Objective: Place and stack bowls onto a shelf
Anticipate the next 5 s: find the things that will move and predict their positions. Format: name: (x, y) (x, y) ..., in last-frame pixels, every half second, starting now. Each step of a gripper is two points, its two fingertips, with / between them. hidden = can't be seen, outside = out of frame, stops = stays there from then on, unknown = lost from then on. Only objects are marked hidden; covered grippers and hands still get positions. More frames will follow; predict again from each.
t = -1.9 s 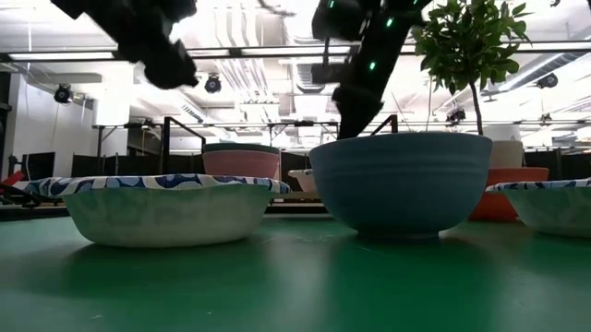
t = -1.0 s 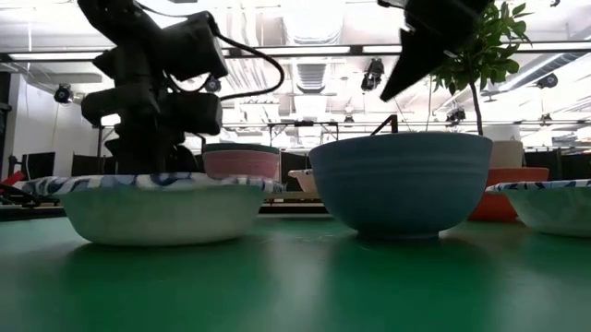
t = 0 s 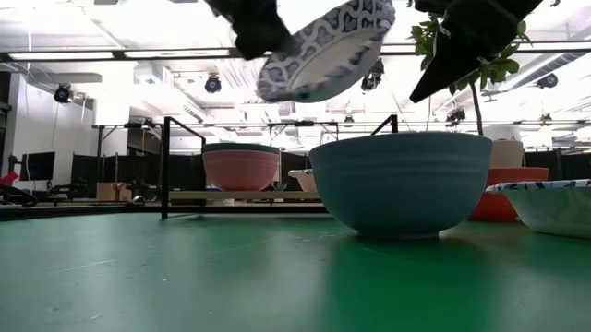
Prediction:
blue-patterned paper bowl: (326, 50) (326, 95) (326, 141) (326, 147) (331, 156) (328, 169) (326, 176) stops
blue plastic bowl: (400, 184) (400, 184) (400, 184) (400, 184) (400, 184) (400, 184) (400, 184) (400, 184) (400, 184) (398, 182) (384, 174)
robot's left gripper: (298, 52)/(298, 52) (300, 92)/(300, 92) (305, 125)/(305, 125) (305, 123)/(308, 122) (304, 124)/(309, 122) (300, 124)/(306, 123) (308, 110)/(311, 105) (289, 91)/(286, 83) (343, 115)/(346, 105) (329, 160)/(333, 152) (328, 176)/(332, 169)
robot's right gripper: (413, 98)/(413, 98) (414, 91)/(414, 91) (414, 91)/(414, 91) (414, 91)/(414, 91) (414, 91)/(414, 91) (414, 91)/(414, 91) (414, 91)/(414, 91) (413, 90)/(413, 90) (413, 90)/(413, 90) (409, 86)/(409, 86) (407, 84)/(407, 84)

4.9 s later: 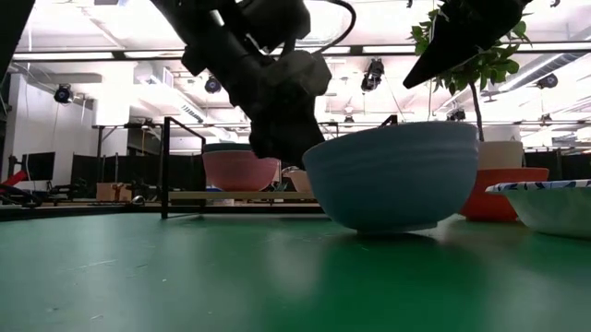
blue plastic bowl: (392, 176) (354, 165) (307, 87) (252, 84) (239, 115) (237, 136) (234, 146) (235, 147) stops
robot's left gripper: (327, 172)/(332, 165) (328, 183)/(329, 183) (299, 113)/(299, 113) (241, 83)/(241, 83) (227, 110)/(227, 110) (227, 128)/(228, 128) (225, 128)/(227, 128) (226, 114)/(227, 114) (227, 124)/(227, 124) (224, 134)/(224, 134) (252, 123)/(252, 123)

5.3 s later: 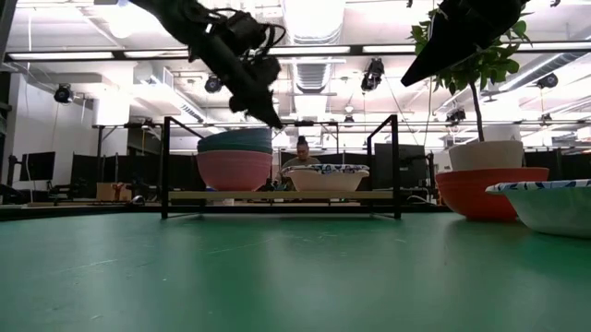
blue-patterned paper bowl: (573, 208) (573, 208) (573, 208) (573, 208) (573, 208) (573, 208) (573, 208) (563, 207) (494, 148) (384, 108) (319, 98)
robot's left gripper: (281, 126)/(281, 126) (277, 139)/(277, 139) (273, 118)/(273, 118) (249, 61)/(249, 61) (220, 63)/(220, 63) (224, 61)/(224, 61) (225, 59)/(225, 59) (228, 51)/(228, 51) (228, 57)/(228, 57) (216, 53)/(216, 53) (205, 54)/(205, 54)
robot's right gripper: (405, 82)/(405, 82) (405, 82)/(405, 82) (403, 81)/(403, 81) (401, 88)/(401, 88) (429, 94)/(429, 94) (466, 131)/(457, 132) (524, 186)/(500, 182) (517, 205)/(508, 204) (456, 143)/(456, 143) (341, 67)/(341, 67) (345, 96)/(345, 96)

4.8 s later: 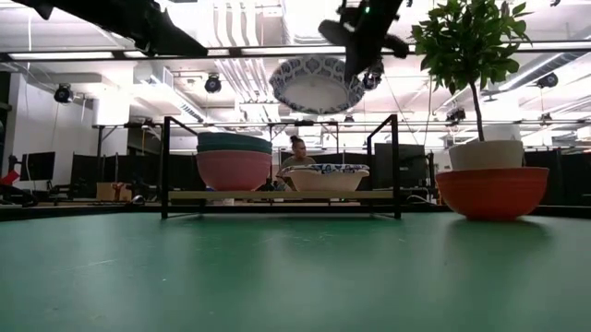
blue-patterned paper bowl: (318, 84) (320, 118) (323, 151) (326, 169) stops
robot's right gripper: (344, 78)/(344, 78) (345, 110)/(345, 110) (342, 117)/(349, 116) (340, 110)/(348, 109) (314, 127)/(314, 127) (324, 148)/(324, 148) (322, 154)/(322, 154) (322, 156)/(322, 155) (315, 140)/(315, 140) (310, 90)/(310, 90) (390, 97)/(391, 97)

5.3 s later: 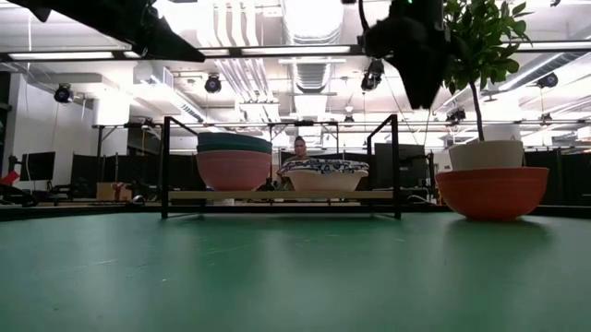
orange plastic bowl: (492, 193) (492, 193) (474, 184) (429, 163) (319, 109) (283, 97) (261, 102) (249, 118) (234, 139) stops
robot's left gripper: (204, 58)/(204, 58) (203, 60)/(203, 60) (203, 60)/(203, 60) (204, 59)/(204, 59) (203, 61)/(203, 61) (182, 36)/(182, 36) (164, 29)/(164, 29) (163, 28)/(163, 28) (164, 30)/(164, 30) (182, 31)/(182, 31) (244, 52)/(244, 52)
robot's right gripper: (418, 108)/(426, 107) (461, 153)/(467, 147) (462, 193)/(467, 187) (438, 169)/(438, 169) (289, 70)/(289, 70) (254, 71)/(254, 71) (242, 95)/(242, 95) (238, 102)/(241, 102) (236, 81)/(240, 82) (274, 72)/(275, 73) (322, 63)/(322, 65)

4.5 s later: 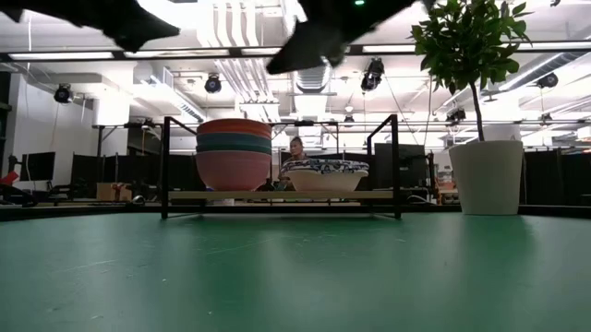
robot's left gripper: (178, 34)/(178, 34) (241, 48)/(241, 48) (262, 105)/(262, 105) (263, 118)/(263, 118) (256, 113)/(256, 113) (255, 121)/(255, 121) (247, 66)/(247, 66) (44, 37)/(44, 37) outside outside outside
robot's right gripper: (269, 72)/(271, 72) (320, 62)/(321, 64) (320, 72)/(321, 73) (320, 72)/(320, 74) (320, 72)/(320, 73) (322, 71)/(323, 73) (331, 69)/(331, 70) (341, 73)/(341, 74) (342, 32)/(342, 33) (345, 1)/(345, 2) outside

